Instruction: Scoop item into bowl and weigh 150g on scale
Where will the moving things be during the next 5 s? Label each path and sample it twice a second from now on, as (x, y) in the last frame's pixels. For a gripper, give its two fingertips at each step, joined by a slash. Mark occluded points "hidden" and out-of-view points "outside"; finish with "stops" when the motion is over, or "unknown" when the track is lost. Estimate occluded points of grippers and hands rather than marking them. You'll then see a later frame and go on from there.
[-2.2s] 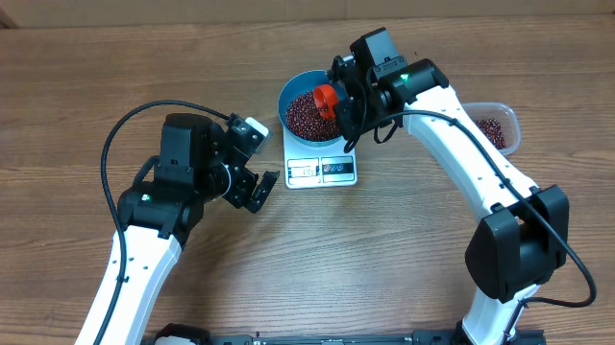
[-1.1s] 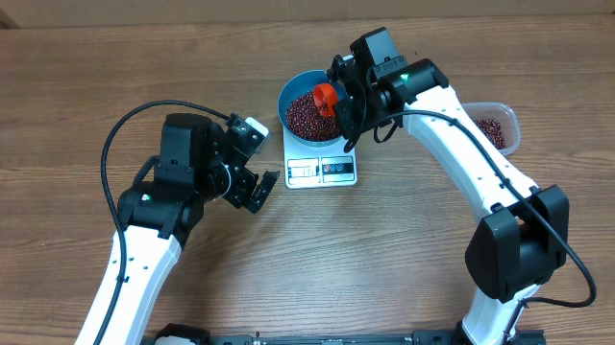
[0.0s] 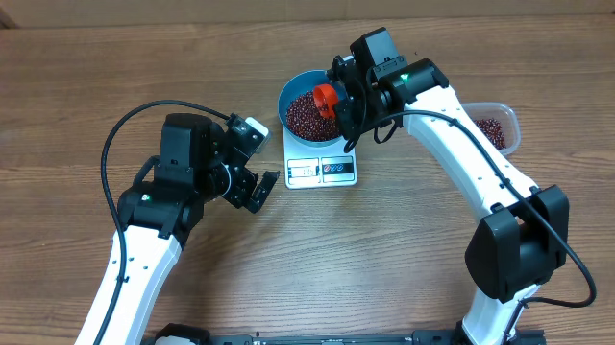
red measuring scoop: (329, 102) (329, 103) (330, 105) (331, 106) (331, 106) (333, 101) (335, 94) (335, 92) (332, 92) (332, 92) (354, 86)
robot's right gripper: (342, 123)/(342, 123) (343, 124)/(343, 124) (344, 127)/(344, 127) (344, 128)/(344, 128) (344, 128)/(344, 128) (346, 122)/(346, 122) (348, 115)/(348, 115) (347, 116)/(347, 116) (346, 114)/(346, 114) (339, 117)/(339, 117) (366, 106)/(366, 106)

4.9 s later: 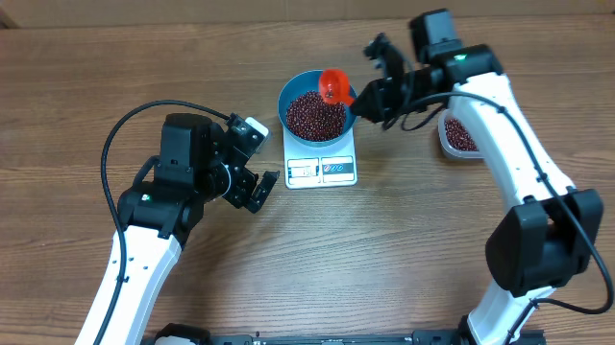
red measuring scoop: (339, 90) (421, 75) (510, 89) hidden hidden (494, 115) (473, 142) stops
robot's right gripper: (357, 109)/(357, 109) (450, 92)/(450, 92) (512, 117)/(512, 117) (513, 127)/(513, 127) (501, 119)/(501, 119) (480, 126)/(489, 134) (471, 120)/(493, 142) (469, 122)/(497, 147) (481, 117)/(521, 137) (487, 130)/(537, 149) (487, 135)/(537, 154)

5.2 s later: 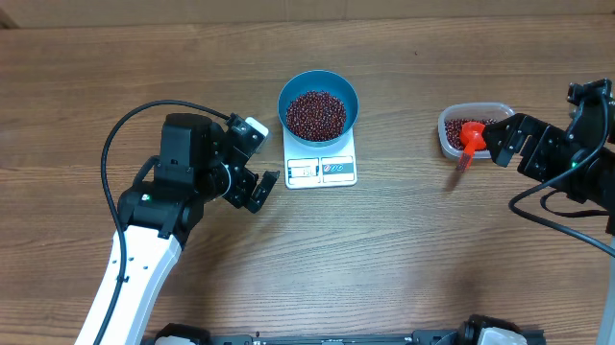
robot's right gripper: (487, 134)/(537, 154) (491, 132)/(543, 151) (497, 110)/(551, 127) (495, 102)/(554, 113) (493, 131)/(552, 138) (487, 143)/(545, 149) (486, 157)/(543, 164) (476, 168)/(530, 174) (460, 182)/(511, 184) (450, 190)/(500, 192) (450, 190)/(500, 192)

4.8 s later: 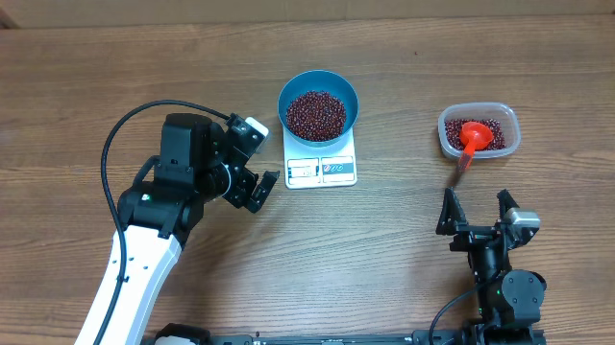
robot's left gripper: (237, 146)/(277, 176) (237, 146)/(277, 176) (233, 145)/(274, 175) (171, 125)/(229, 148) (164, 170)/(223, 185) (173, 191)/(227, 203) (176, 196)/(228, 207) stops

